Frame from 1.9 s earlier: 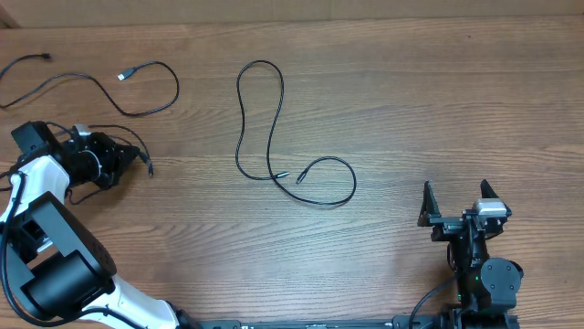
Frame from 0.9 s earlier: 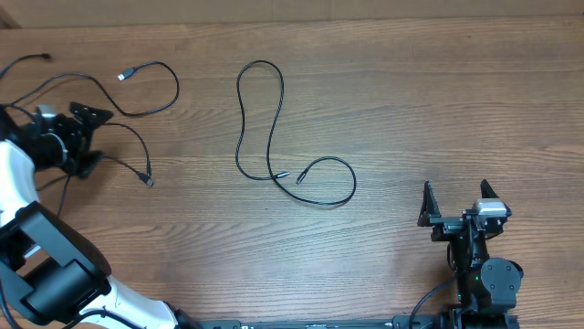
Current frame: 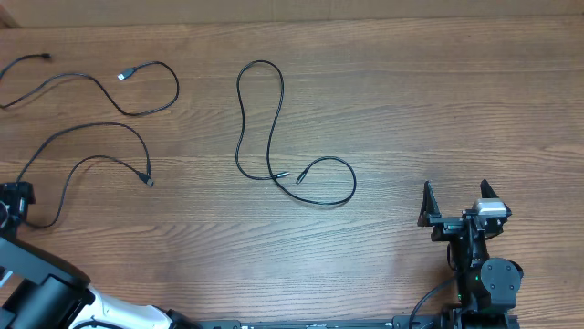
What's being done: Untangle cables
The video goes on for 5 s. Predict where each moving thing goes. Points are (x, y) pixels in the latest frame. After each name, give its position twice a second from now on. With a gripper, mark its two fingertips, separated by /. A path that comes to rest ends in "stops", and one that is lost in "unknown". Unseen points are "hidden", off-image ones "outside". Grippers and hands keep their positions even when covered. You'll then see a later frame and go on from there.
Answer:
robot's left gripper: (30, 250)/(34, 204) (53, 245)/(53, 210) (48, 231)/(48, 215) (58, 235)/(59, 222) (44, 217)/(44, 217) (24, 196)/(28, 178) (20, 189)/(30, 153) (91, 99)/(110, 64) (269, 103)/(309, 99) (244, 132)/(289, 126) (258, 155)/(285, 149)

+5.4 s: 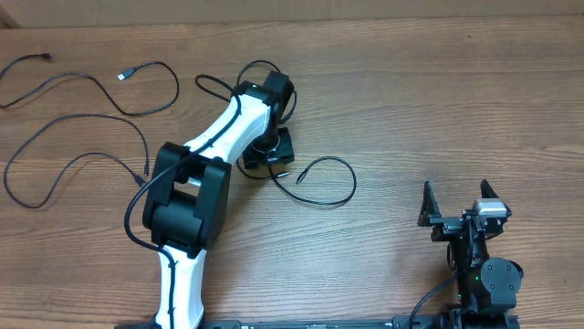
black cable with silver plugs: (281, 147) (282, 150) (284, 152) (286, 148) (291, 137) (291, 139) (283, 152) (274, 165) (280, 176) (283, 180) (283, 180)
robot's left gripper: (260, 168)/(285, 163) (266, 168)/(281, 165) (270, 171)/(271, 171) (280, 166)/(280, 166) (286, 112)/(286, 112) (289, 95)/(289, 95) (274, 136)/(274, 136) (255, 161)/(256, 161) (255, 151)/(297, 154) (241, 156)/(280, 160) (250, 174)/(274, 177)

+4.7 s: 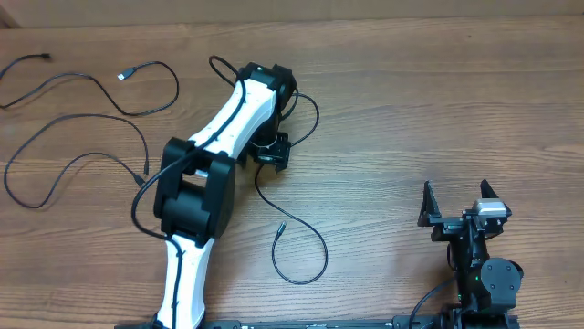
black cable with silver plugs: (283, 180) (283, 180) (283, 180) (283, 181) (284, 172) (283, 130) (293, 123) (305, 135) (290, 135) (250, 157) (281, 143)
robot's left gripper: (248, 169)/(277, 173) (255, 175)/(270, 177) (253, 177)/(269, 179) (254, 179)/(268, 181) (261, 180)/(262, 180) (277, 124)/(277, 124) (290, 65)/(290, 65) (271, 94)/(272, 94) (246, 96)/(246, 96) (203, 141)/(203, 141) (247, 135)/(247, 135)

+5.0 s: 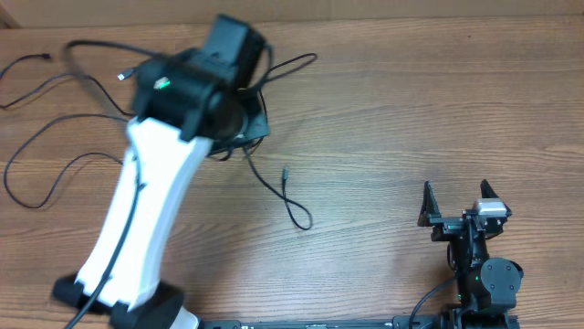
black cable with silver plugs: (278, 141) (305, 163) (306, 169) (303, 177) (301, 181) (301, 181) (300, 180) (296, 164) (287, 146) (279, 138) (289, 146)
robot's left gripper: (243, 134)/(244, 134) (281, 157)/(281, 157) (280, 157)/(292, 158) (275, 145)/(310, 147) (258, 158)/(289, 164) (254, 167)/(284, 172) (262, 182)/(275, 184) (270, 162)/(271, 162) (264, 95)/(264, 95) (250, 106)/(250, 106) (270, 115)/(270, 115)

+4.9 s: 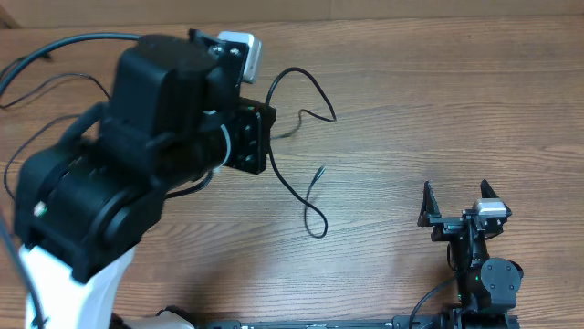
black cable with silver plugs: (297, 144) (242, 160) (200, 176) (158, 192) (159, 182) (166, 172) (177, 161) (186, 151) (174, 146) (219, 141) (306, 117)
robot's left gripper: (273, 116)/(273, 116) (169, 144)/(169, 144) (77, 182)/(77, 182) (103, 162)/(103, 161) (118, 159)/(118, 158) (108, 156)/(108, 156) (125, 119)/(126, 118) (163, 96)/(164, 96) (123, 95)/(123, 94) (204, 75)/(204, 75) (252, 67)/(253, 67)

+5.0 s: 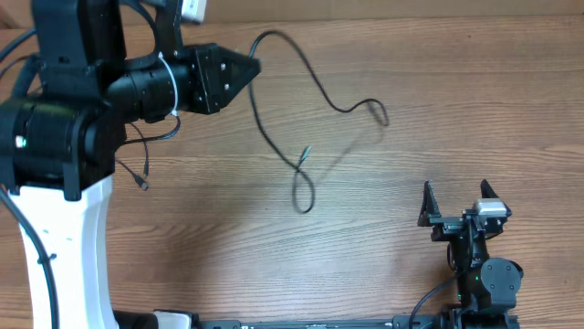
black cable with silver plugs: (306, 117) (190, 155) (175, 174) (151, 186) (134, 194) (115, 212) (108, 217) (108, 218) (109, 220) (111, 223) (113, 227)
robot's left gripper: (252, 67)/(253, 67) (124, 123)/(125, 122) (99, 163)/(100, 162) (45, 211)/(45, 211) (25, 228)/(25, 227) outside (21, 190)/(33, 154) (125, 122)/(158, 107) (151, 138)/(186, 135) (168, 145)/(180, 144) (174, 167)/(174, 167)

